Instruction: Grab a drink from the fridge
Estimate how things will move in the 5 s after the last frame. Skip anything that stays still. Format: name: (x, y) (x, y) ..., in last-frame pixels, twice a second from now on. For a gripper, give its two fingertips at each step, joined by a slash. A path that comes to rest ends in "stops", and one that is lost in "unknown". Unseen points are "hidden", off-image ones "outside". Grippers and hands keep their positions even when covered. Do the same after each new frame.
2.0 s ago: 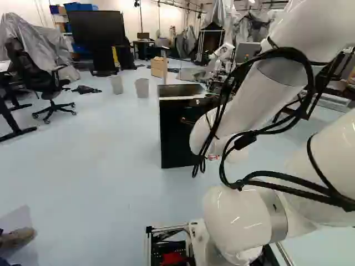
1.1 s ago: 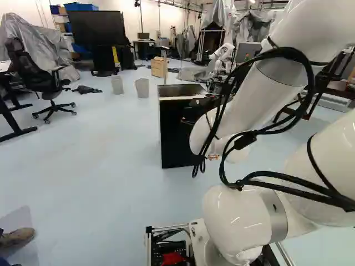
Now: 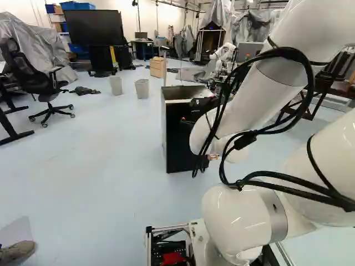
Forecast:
black mini fridge door: (191, 136) (195, 138) (199, 140) (203, 142) (206, 143) (210, 144) stops

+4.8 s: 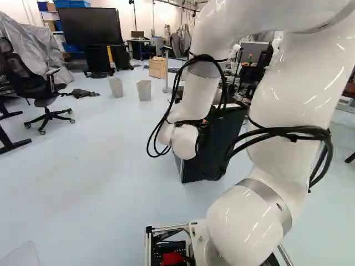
robot's right gripper: (180, 115)/(203, 121) (181, 116)/(203, 122) (181, 116)/(202, 123) (176, 112)/(196, 120) (175, 111)/(193, 120) (177, 112)/(194, 122) (180, 112)/(195, 124) (181, 112)/(196, 124) (183, 112)/(198, 124) (185, 112)/(200, 124) (187, 111)/(202, 124)

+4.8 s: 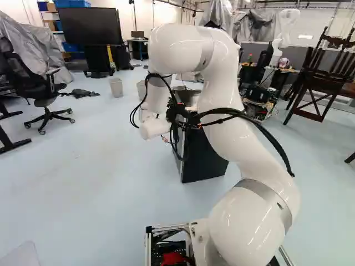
black mini fridge door: (210, 144) (210, 144) (210, 145) (212, 148) (214, 151) (215, 153) (216, 155) (218, 157) stops
robot's right gripper: (186, 112)/(201, 124) (188, 111)/(203, 124) (189, 113)/(204, 125) (192, 115)/(208, 127) (196, 119)/(213, 131) (199, 124)/(219, 135) (204, 129)/(226, 139) (209, 134)/(233, 144) (211, 137)/(236, 146) stops

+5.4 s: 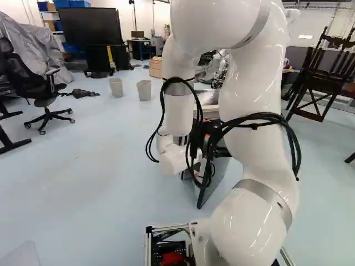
black mini fridge door: (220, 158) (220, 158) (221, 159) (224, 160) (228, 161) (232, 163) (237, 163) (243, 163) (249, 163) (256, 161) (260, 159)
robot's right gripper: (212, 133)/(236, 144) (216, 132)/(239, 145) (221, 131)/(243, 145) (224, 131)/(246, 145) (229, 130)/(250, 145) (236, 129)/(255, 146) (246, 131)/(263, 150) (257, 135)/(272, 155) (269, 139)/(281, 161) (277, 138)/(285, 161) (283, 138)/(289, 160)

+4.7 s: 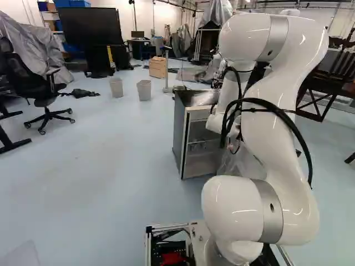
robot's right gripper: (279, 138)/(287, 160) (286, 138)/(291, 160) (293, 137)/(295, 159) (294, 137)/(296, 159) (287, 131)/(295, 152) (275, 123)/(291, 143) (260, 118)/(281, 134) (244, 115)/(268, 127) (229, 114)/(254, 123) (217, 117)/(240, 123) (214, 122)/(238, 127)

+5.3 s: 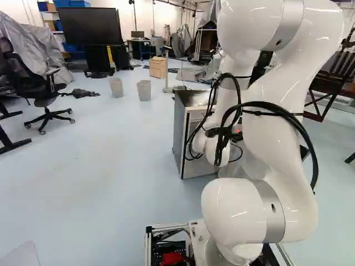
robot's right gripper: (214, 125)/(237, 130) (213, 127)/(236, 133) (215, 128)/(238, 134) (216, 127)/(238, 133) (218, 125)/(240, 133) (223, 124)/(244, 133) (227, 125)/(247, 136) (231, 126)/(249, 139) (229, 130)/(245, 144) (228, 126)/(243, 140) (230, 120)/(245, 135)

